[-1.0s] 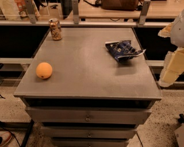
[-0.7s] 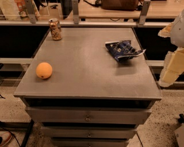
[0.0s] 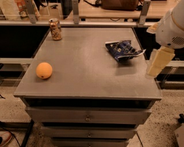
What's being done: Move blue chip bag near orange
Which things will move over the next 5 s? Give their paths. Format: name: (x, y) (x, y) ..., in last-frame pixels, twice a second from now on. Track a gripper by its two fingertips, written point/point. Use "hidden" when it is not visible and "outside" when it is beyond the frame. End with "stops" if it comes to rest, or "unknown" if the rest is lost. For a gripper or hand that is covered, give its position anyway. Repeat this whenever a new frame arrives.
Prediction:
blue chip bag: (123, 51) (123, 51) (123, 51) (123, 51) (123, 52) (123, 51) (123, 51) (121, 51) (113, 53) (106, 55) (98, 56)
robot gripper: (147, 31)/(149, 77) (140, 34)/(140, 76) (132, 37)/(131, 75) (127, 42)/(125, 73) (126, 49)/(123, 67) (126, 51)/(124, 64) (126, 54)/(124, 62) (123, 56)/(122, 61) (117, 58)/(116, 63) (112, 57)/(111, 63) (106, 57)/(106, 63)

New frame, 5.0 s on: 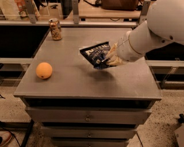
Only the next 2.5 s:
blue chip bag: (98, 56) (91, 59) (83, 63) (78, 65) (76, 65) (74, 65)
robot gripper: (106, 57)/(106, 63) (99, 61)/(100, 67) (92, 65)/(93, 71) (86, 68)/(88, 74) (85, 67)/(86, 73) (83, 66)/(85, 73)

